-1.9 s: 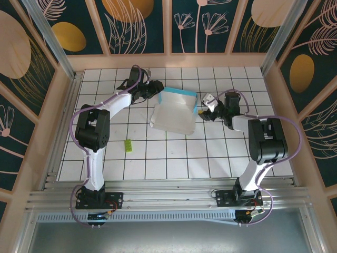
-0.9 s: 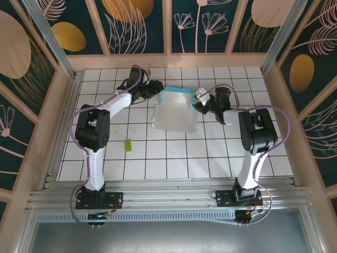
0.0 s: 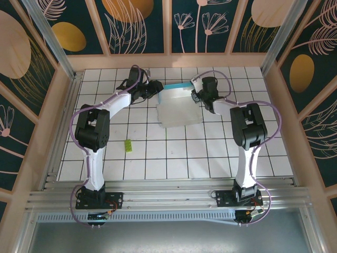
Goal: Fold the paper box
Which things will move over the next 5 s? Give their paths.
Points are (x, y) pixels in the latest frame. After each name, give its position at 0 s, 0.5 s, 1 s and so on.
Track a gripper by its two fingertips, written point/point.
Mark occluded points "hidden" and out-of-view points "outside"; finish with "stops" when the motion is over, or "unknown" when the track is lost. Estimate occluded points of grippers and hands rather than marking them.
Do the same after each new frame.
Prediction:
blue and white paper box: (179, 104) (179, 103) (178, 103) (177, 104) (184, 106) (202, 113) (198, 118) (194, 121) (194, 119) stops
robot's left gripper: (158, 91)/(162, 88) (158, 91)/(162, 88) (158, 91)/(163, 88) (156, 91)/(162, 87) (145, 73)/(154, 69) (138, 76)/(147, 74) (139, 82)/(148, 79) (142, 82)/(151, 81) (152, 98)/(160, 109) (161, 108)/(166, 125) (156, 103)/(165, 121)
robot's right gripper: (194, 91)/(195, 90) (193, 86)/(193, 86) (194, 88)/(194, 88) (192, 89)/(192, 89) (195, 88)/(196, 88) (197, 88)/(197, 88) (184, 109)/(184, 104) (176, 98)/(180, 93) (187, 131)/(194, 135) (195, 138)/(201, 148) (197, 138)/(200, 143)

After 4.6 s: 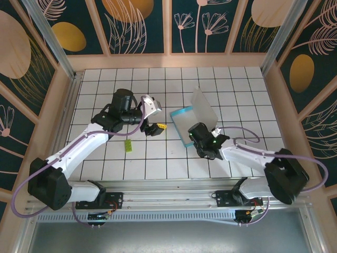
blue and white paper box: (194, 119) (193, 116) (180, 109) (174, 107) stops
lime green toy brick: (128, 145) (128, 145) (128, 145) (128, 145) (128, 145) (128, 145) (129, 145) (159, 116) hidden hidden (170, 116)
robot's left gripper: (160, 108)/(166, 126) (155, 102)/(165, 119) (142, 92)/(159, 102) (118, 106)/(136, 101) (114, 136)/(129, 127) (119, 150)/(132, 145) (125, 147)/(130, 146) (156, 115)/(160, 116) (172, 114)/(174, 117) (170, 112)/(173, 118) (165, 95)/(171, 101)
robot's right gripper: (195, 137)/(201, 146) (197, 138)/(199, 140) (199, 121)/(199, 121) (192, 116)/(192, 116) (189, 111)/(197, 113) (185, 108)/(200, 110) (182, 116)/(196, 119) (191, 107)/(205, 108) (196, 104)/(210, 104) (197, 104)/(212, 105) (201, 102)/(217, 102)

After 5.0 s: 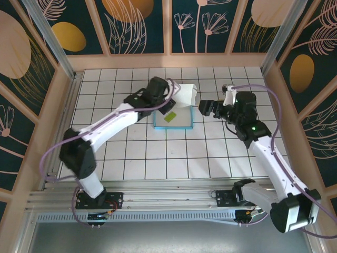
blue and white paper box: (173, 106) (173, 106) (173, 106) (174, 106) (174, 106) (174, 106) (171, 100) (171, 99) (171, 101) stops
lime green toy brick: (170, 116) (170, 116) (170, 116) (171, 116) (171, 116) (171, 116) (166, 111) (165, 110) (166, 110) (165, 111) (166, 114)
robot's left gripper: (165, 95)/(172, 102) (136, 87)/(146, 89) (141, 93)/(154, 97) (145, 93)/(154, 96) (150, 96)/(153, 97) (146, 92)/(154, 95) (150, 95)/(153, 96) (149, 77)/(157, 81) (152, 84)/(157, 88) (152, 87)/(154, 88) (152, 94)/(153, 94)
robot's right gripper: (201, 102)/(217, 102) (196, 96)/(209, 95) (193, 95)/(202, 94) (193, 94)/(198, 93) (193, 94)/(196, 94) (192, 95)/(195, 95) (192, 95)/(193, 95) (192, 97)/(193, 96) (191, 93)/(193, 93) (191, 93)/(192, 93) (189, 96)/(191, 95)

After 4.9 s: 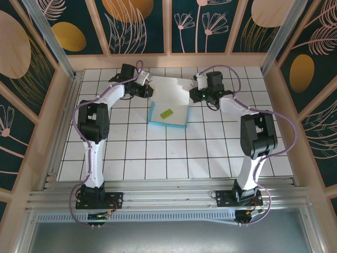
blue and white paper box: (170, 102) (170, 103) (170, 104) (170, 104) (170, 104) (170, 106) (170, 107) (169, 107) (168, 108) stops
robot's left gripper: (152, 93)/(153, 93) (150, 92)/(155, 93) (143, 83)/(153, 85) (148, 87)/(156, 87) (150, 87)/(156, 88) (151, 90)/(156, 90) (151, 96)/(157, 94) (146, 99)/(154, 96) (148, 101)/(155, 97) (149, 102)/(156, 99) (150, 103)/(157, 100)
robot's right gripper: (190, 93)/(192, 93) (190, 97)/(193, 96) (191, 88)/(202, 88) (188, 91)/(196, 95) (187, 93)/(193, 96) (186, 93)/(192, 96) (185, 95)/(190, 98) (185, 95)/(190, 98) (184, 97)/(189, 100) (183, 99)/(188, 102) (184, 102)/(189, 105)

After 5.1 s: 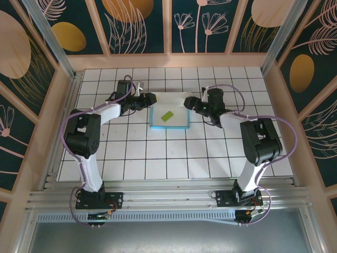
robot's left gripper: (150, 103)/(157, 100) (150, 103)/(157, 100) (151, 104)/(158, 100) (153, 104)/(159, 100) (153, 104)/(160, 101) (153, 105)/(160, 102) (155, 111)/(162, 108) (154, 113)/(161, 111) (148, 93)/(154, 91) (148, 89)/(155, 86) (151, 101)/(157, 99)
robot's right gripper: (185, 102)/(194, 105) (185, 98)/(193, 98) (186, 99)/(192, 100) (186, 99)/(192, 100) (186, 99)/(191, 100) (186, 101)/(191, 103) (185, 109)/(190, 110) (185, 112)/(191, 113) (193, 100)/(202, 101) (193, 90)/(198, 96) (189, 99)/(192, 103)

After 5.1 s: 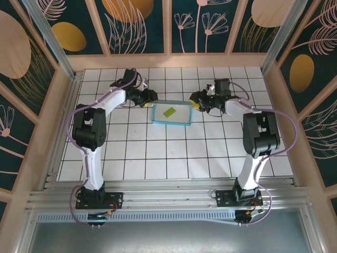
robot's left gripper: (151, 103)/(157, 100) (151, 111)/(155, 109) (149, 108)/(154, 105) (153, 112)/(156, 111) (154, 112)/(157, 111) (149, 114)/(155, 112) (153, 117)/(159, 115) (155, 117)/(159, 116) (154, 117)/(159, 116) (153, 114)/(158, 112) (155, 118)/(157, 118)
robot's right gripper: (189, 100)/(192, 104) (191, 110)/(193, 113) (190, 107)/(195, 110) (186, 110)/(189, 112) (186, 112)/(188, 114) (189, 110)/(194, 113) (189, 112)/(193, 114) (190, 113)/(192, 115) (192, 115)/(195, 117) stops

